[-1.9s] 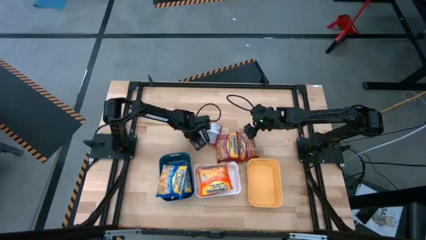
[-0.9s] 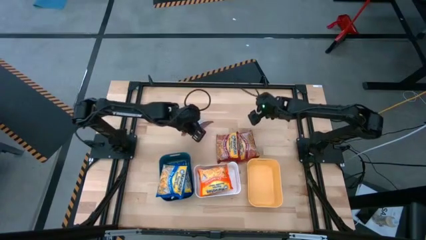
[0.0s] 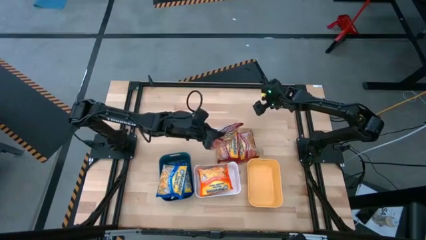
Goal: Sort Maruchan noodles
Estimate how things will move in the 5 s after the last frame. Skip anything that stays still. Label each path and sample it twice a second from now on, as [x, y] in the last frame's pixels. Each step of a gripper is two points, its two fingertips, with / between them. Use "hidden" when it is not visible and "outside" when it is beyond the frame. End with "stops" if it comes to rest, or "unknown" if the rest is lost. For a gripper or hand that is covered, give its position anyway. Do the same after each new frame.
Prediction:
dark red noodle packet: [226, 134] [233, 141] [264, 153] [264, 181] [260, 181] [259, 180] [259, 180] [258, 182] [258, 183] [258, 179] [254, 176]
robot's left gripper: [225, 134]/[225, 134] [234, 144]/[234, 144] [264, 155]/[264, 155] [265, 182]/[265, 182] [261, 182]/[261, 182] [260, 182]/[260, 182] [263, 180]/[263, 180] [263, 188]/[263, 188] [264, 185]/[264, 185] [261, 185]/[262, 187] [259, 172]/[261, 173]
robot's right gripper: [256, 104]/[267, 97] [261, 108]/[273, 101] [267, 118]/[277, 110] [267, 121]/[277, 113] [266, 121]/[275, 113] [264, 119]/[274, 111] [264, 119]/[273, 111] [264, 119]/[274, 111] [263, 120]/[273, 112] [263, 120]/[272, 112] [262, 122]/[270, 113]

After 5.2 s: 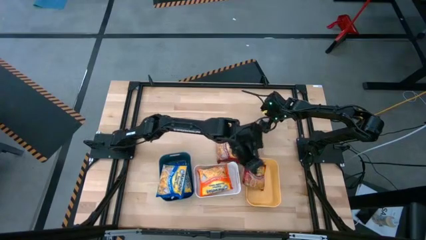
robot's left gripper: [255, 174]/[256, 175] [243, 168]/[243, 169] [237, 151]/[237, 151] [216, 123]/[216, 123] [213, 122]/[213, 122] stops
robot's right gripper: [258, 124]/[266, 116] [252, 125]/[257, 116] [250, 124]/[251, 117] [254, 143]/[254, 142] [262, 155]/[262, 155] [262, 160]/[262, 160] [262, 165]/[262, 165] [264, 166]/[264, 166] [267, 181]/[267, 181] [256, 173]/[256, 173] [254, 169]/[254, 169]

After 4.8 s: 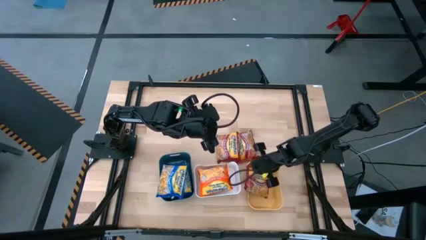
dark red noodle packet: [257, 181] [259, 183] [261, 186] [263, 192] [264, 193] [266, 190] stops
robot's left gripper: [213, 119]/[213, 119] [213, 119]/[213, 119] [213, 118]/[213, 118] [213, 117]/[213, 117] [213, 119]/[213, 119] [213, 117]/[213, 117] [232, 111]/[232, 111] [241, 133]/[240, 140] [232, 126]/[232, 135] [236, 131]/[234, 139] [231, 143]/[229, 149]
robot's right gripper: [253, 170]/[253, 170] [261, 170]/[261, 170] [264, 175]/[264, 175] [267, 185]/[267, 185] [259, 188]/[259, 188] [259, 176]/[259, 176] [271, 157]/[271, 156] [285, 154]/[288, 143] [292, 145]/[297, 134] stops

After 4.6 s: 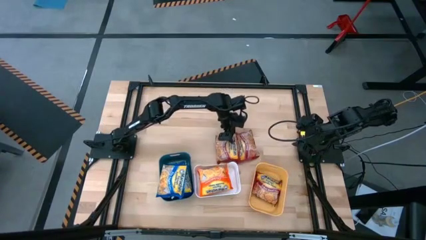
dark red noodle packet: [227, 148] [223, 148] [219, 149] [219, 147] [220, 145] [221, 147] [223, 146] [219, 143] [228, 131] [243, 123] [261, 148]
dark red noodle packet: [245, 145] [243, 145] [240, 144] [236, 144] [232, 145] [232, 147] [239, 147] stops
robot's left gripper: [235, 135]/[233, 143] [230, 144]/[228, 148] [226, 143]/[226, 143] [226, 136]/[226, 136] [229, 140]/[229, 140] [230, 142]/[230, 142] [232, 142]/[232, 142] [227, 141]/[227, 141] [230, 138]/[230, 139] [249, 116]/[249, 116] [270, 139]/[270, 139]
robot's right gripper: [292, 144]/[297, 133] [291, 143]/[296, 132] [291, 142]/[296, 131] [290, 139]/[296, 128] [267, 143]/[271, 131] [243, 142]/[247, 131] [234, 145]/[237, 135] [235, 144]/[239, 134] [253, 134]/[257, 124] [269, 122]/[275, 113] [274, 116]/[282, 109]

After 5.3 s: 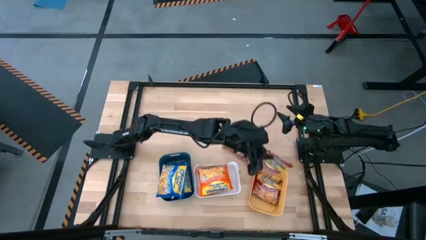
dark red noodle packet: [272, 162] [262, 183] [261, 186] stops
robot's left gripper: [272, 156]/[273, 157] [267, 182]/[267, 182] [265, 186]/[265, 186] [264, 188]/[264, 188] [263, 189]/[263, 189] [262, 182]/[262, 185] [259, 166]/[259, 171] [244, 135]/[245, 139] [235, 126]/[235, 131] [224, 124]/[223, 129] [229, 134]/[228, 141]
robot's right gripper: [277, 113]/[286, 107] [277, 112]/[286, 107] [278, 114]/[286, 109] [277, 114]/[286, 109] [277, 115]/[286, 109] [277, 115]/[285, 110] [275, 117]/[283, 111] [264, 131]/[271, 123] [255, 143]/[259, 134] [254, 133]/[261, 125] [255, 127]/[263, 121]

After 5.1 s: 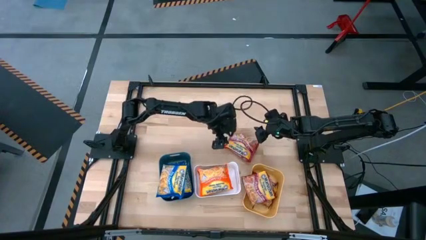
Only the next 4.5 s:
dark red noodle packet: [241, 146] [243, 146] [245, 146] [247, 146] [245, 145] [247, 144] [255, 144] [266, 161] [267, 175] [268, 189]
robot's left gripper: [230, 135]/[229, 143] [230, 138]/[231, 149] [231, 139]/[232, 150] [233, 142]/[234, 145] [235, 139]/[235, 139] [237, 135]/[237, 135] [251, 131]/[251, 131] [261, 148]/[261, 148] [269, 172]/[269, 172] [268, 179]/[268, 179]
robot's right gripper: [255, 127]/[263, 121] [255, 128]/[264, 122] [256, 130]/[264, 123] [256, 130]/[264, 124] [259, 128]/[268, 122] [268, 115]/[278, 110] [276, 107]/[286, 102] stops

